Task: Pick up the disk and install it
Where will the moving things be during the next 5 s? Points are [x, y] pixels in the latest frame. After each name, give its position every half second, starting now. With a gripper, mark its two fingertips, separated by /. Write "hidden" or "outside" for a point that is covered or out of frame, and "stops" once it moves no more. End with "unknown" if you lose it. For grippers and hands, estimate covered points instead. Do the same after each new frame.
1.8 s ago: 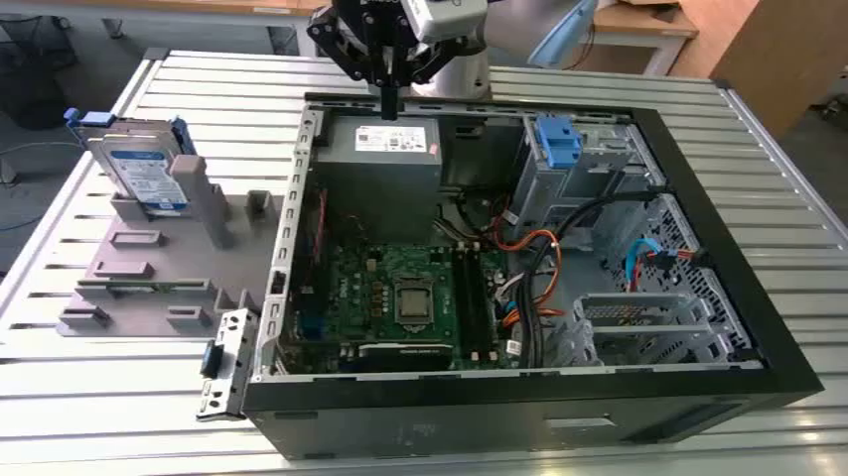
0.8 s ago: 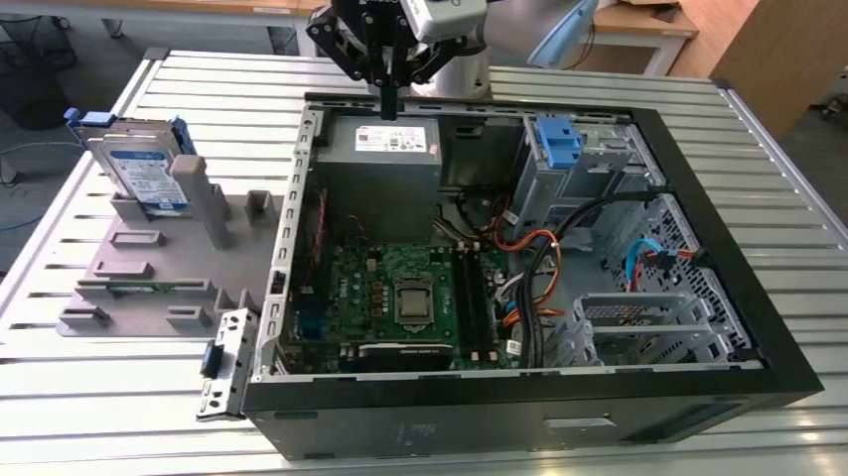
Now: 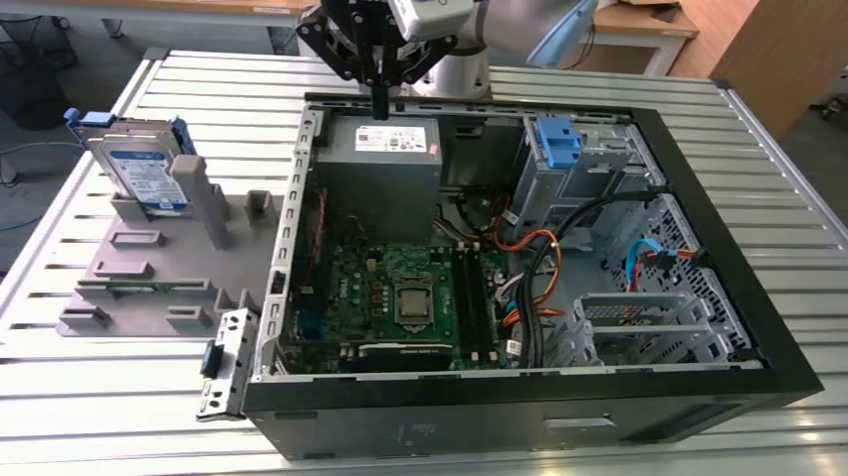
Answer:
gripper: [384, 117]/[383, 117] [375, 117]/[374, 117] [366, 116]/[366, 116] [357, 116]/[357, 116] [346, 115]/[346, 115] [335, 115]/[334, 115] [325, 114]/[324, 114] [315, 113]/[315, 113] [307, 112]/[306, 112] [299, 112]/[298, 112] [296, 112]/[295, 112]

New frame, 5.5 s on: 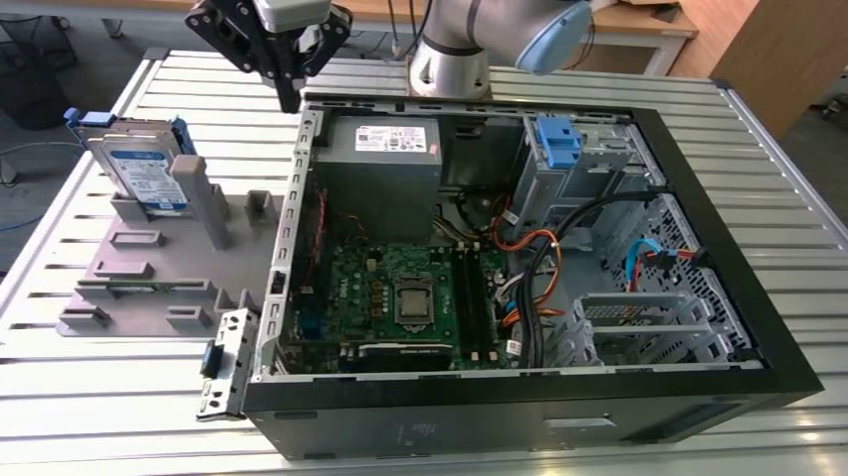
gripper: [295, 112]/[294, 112] [292, 112]/[291, 112] [288, 112]/[287, 112] [283, 112]/[282, 112] [277, 112]/[276, 112] [271, 112]/[270, 112] [265, 112]/[265, 112] [260, 112]/[259, 112] [254, 111]/[253, 111] stops

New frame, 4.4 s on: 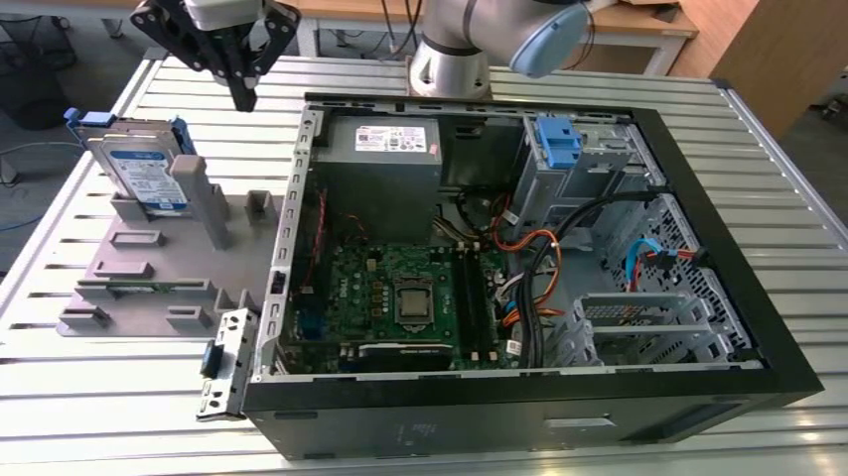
gripper: [251, 111]/[250, 111] [250, 111]/[249, 111] [248, 111]/[247, 111] [244, 111]/[243, 111] [239, 111]/[238, 111] [234, 111]/[233, 111] [232, 111]/[231, 111] [230, 111]/[229, 111] [227, 111]/[226, 111] [222, 112]/[221, 112] [215, 112]/[215, 112]

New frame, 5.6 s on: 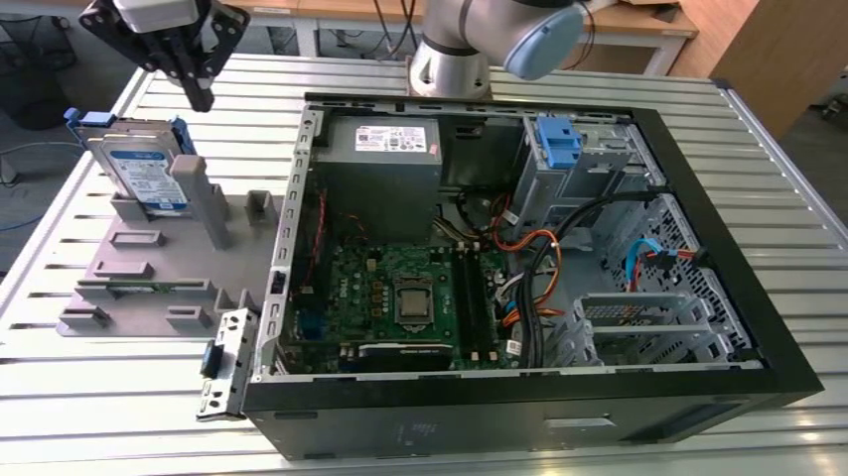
gripper: [207, 112]/[207, 112] [201, 112]/[201, 112] [199, 112]/[198, 112] [199, 112]/[198, 112] [199, 111]/[199, 111] [200, 109]/[199, 109] [199, 107]/[199, 107] [197, 104]/[196, 104] [189, 102]/[188, 102] [179, 103]/[179, 103] [170, 104]/[170, 104]

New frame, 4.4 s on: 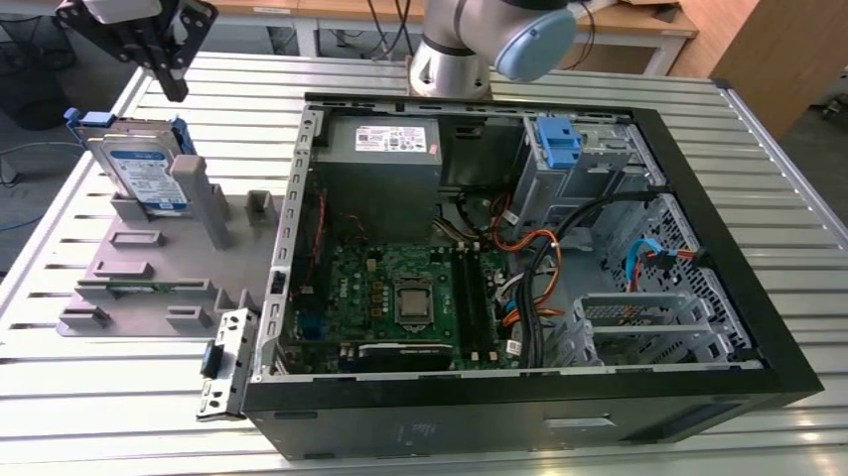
gripper: [181, 103]/[181, 103] [172, 104]/[171, 104] [164, 105]/[164, 105] [157, 105]/[157, 105] [151, 106]/[151, 106] [143, 108]/[142, 108] [135, 110]/[135, 109] [132, 111]/[131, 111] stops

